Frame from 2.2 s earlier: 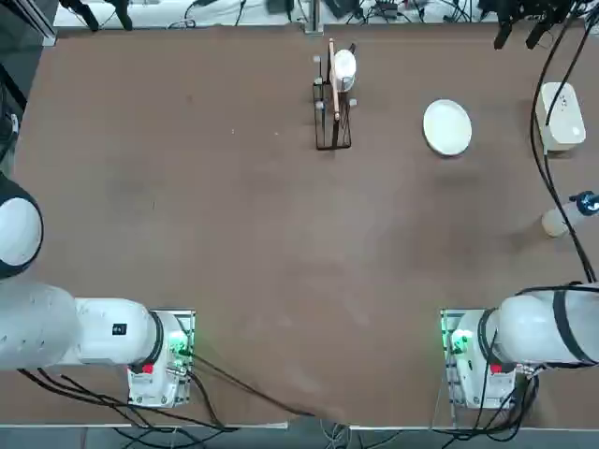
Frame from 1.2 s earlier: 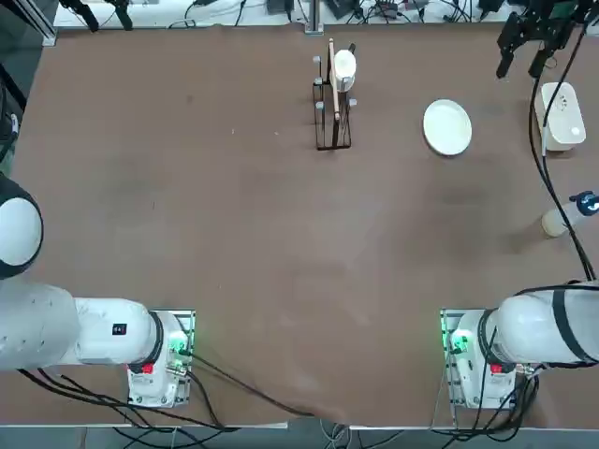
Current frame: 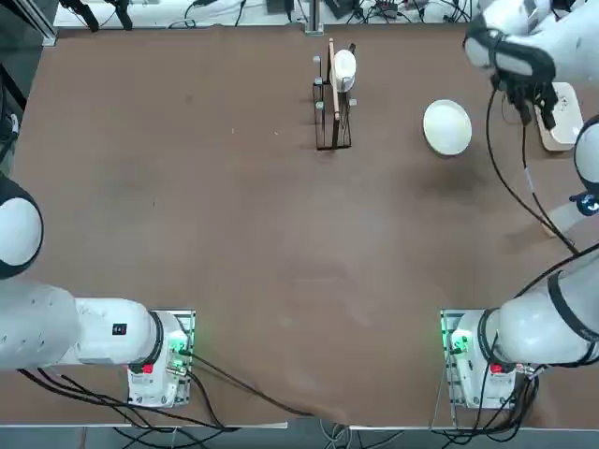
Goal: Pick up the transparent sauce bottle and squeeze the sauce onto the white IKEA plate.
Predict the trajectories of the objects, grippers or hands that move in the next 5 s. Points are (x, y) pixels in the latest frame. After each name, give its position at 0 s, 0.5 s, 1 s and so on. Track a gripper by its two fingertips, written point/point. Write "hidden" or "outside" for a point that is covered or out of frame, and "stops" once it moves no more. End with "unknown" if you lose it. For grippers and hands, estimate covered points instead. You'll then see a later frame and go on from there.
transparent sauce bottle: (569, 214) (569, 214) (569, 214) (569, 214) (569, 214) (569, 214) (569, 214) (571, 203) (573, 192) (535, 156) (498, 121)
right gripper: (527, 123)/(550, 127) (535, 151)/(554, 145) (543, 179)/(557, 163) (551, 202)/(561, 179) (558, 209)/(568, 186) (571, 219)/(580, 197) (572, 226)/(581, 203) (576, 213)/(582, 191) (579, 199)/(583, 179) (546, 161)/(545, 143) (513, 124)/(506, 107)

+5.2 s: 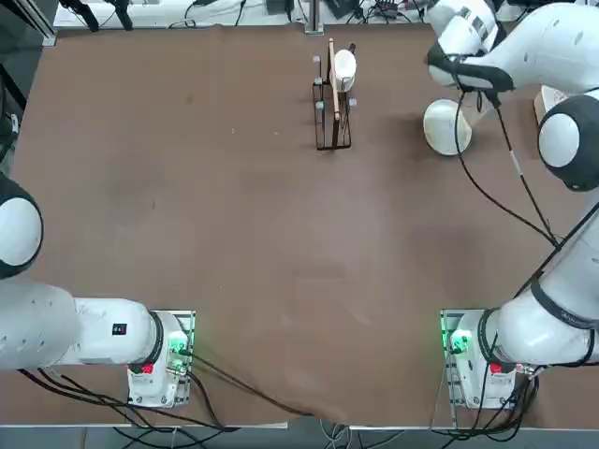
transparent sauce bottle: (479, 103) (442, 95) (427, 107) (417, 115) (414, 125) (415, 122) (422, 114) (429, 107) (436, 99) (447, 102) (452, 109)
right gripper: (496, 105)/(487, 89) (457, 98)/(447, 84) (437, 112)/(429, 95) (425, 123)/(417, 104) (420, 133)/(412, 112) (422, 131)/(416, 109) (429, 125)/(423, 101) (436, 118)/(431, 94) (444, 112)/(439, 87) (456, 117)/(451, 90) (461, 124)/(457, 95)

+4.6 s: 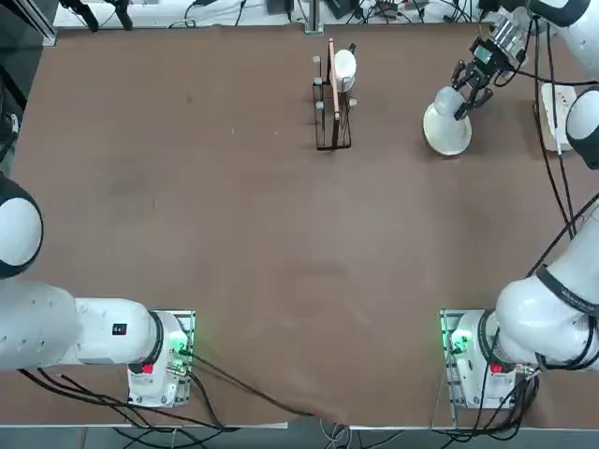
transparent sauce bottle: (450, 103) (452, 111) (448, 116) (440, 116) (431, 111) (426, 103) (431, 97) (437, 103) (431, 109) stops
right gripper: (459, 118)/(454, 91) (460, 126)/(456, 97) (457, 131)/(452, 101) (446, 132)/(442, 101) (435, 128)/(433, 97) (430, 121)/(430, 91) (436, 115)/(437, 86) (444, 117)/(442, 90) (439, 121)/(435, 96) (438, 118)/(433, 96) (439, 114)/(433, 94)

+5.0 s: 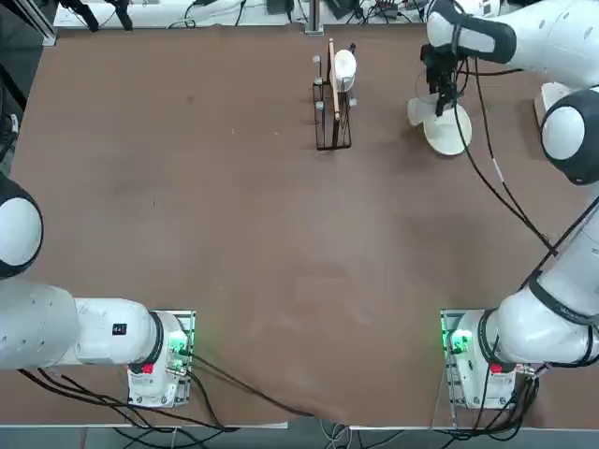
transparent sauce bottle: (429, 109) (434, 103) (444, 98) (464, 95) (489, 109) (519, 143) (557, 174) (584, 202) (582, 211) (579, 220) (577, 225)
right gripper: (439, 114)/(433, 94) (447, 108)/(440, 90) (460, 101)/(451, 85) (482, 94)/(472, 80) (505, 105)/(497, 90) (532, 140)/(530, 123) (564, 178)/(566, 158) (593, 210)/(593, 188) (593, 219)/(592, 197) (593, 227)/(591, 205) (592, 232)/(588, 210)

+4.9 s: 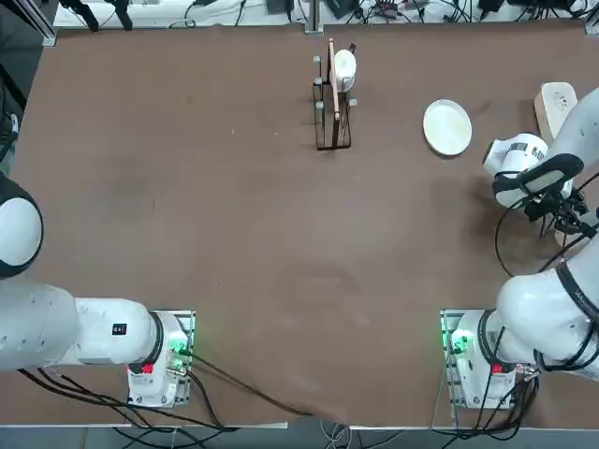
right gripper: (592, 234)/(590, 211) (589, 227)/(583, 204) (586, 224)/(578, 200) (583, 225)/(574, 199) (576, 230)/(572, 202) (571, 228)/(571, 200) (565, 221)/(566, 193) (547, 205)/(550, 177) (520, 169)/(525, 142) (502, 149)/(501, 125) (495, 128)/(497, 109)

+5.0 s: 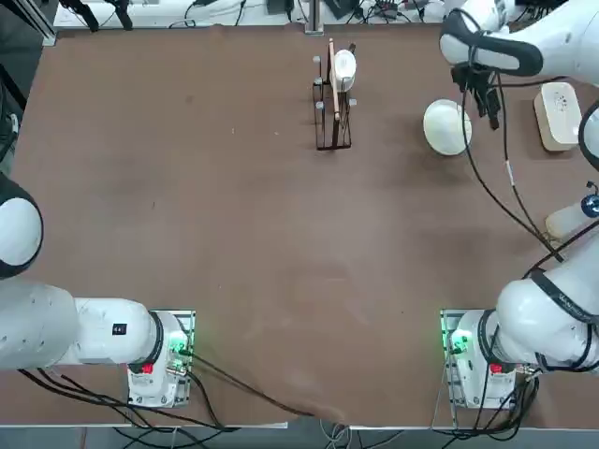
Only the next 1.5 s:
right gripper: (495, 128)/(497, 109) (473, 94)/(495, 103) (486, 70)/(515, 78) (499, 46)/(534, 52)

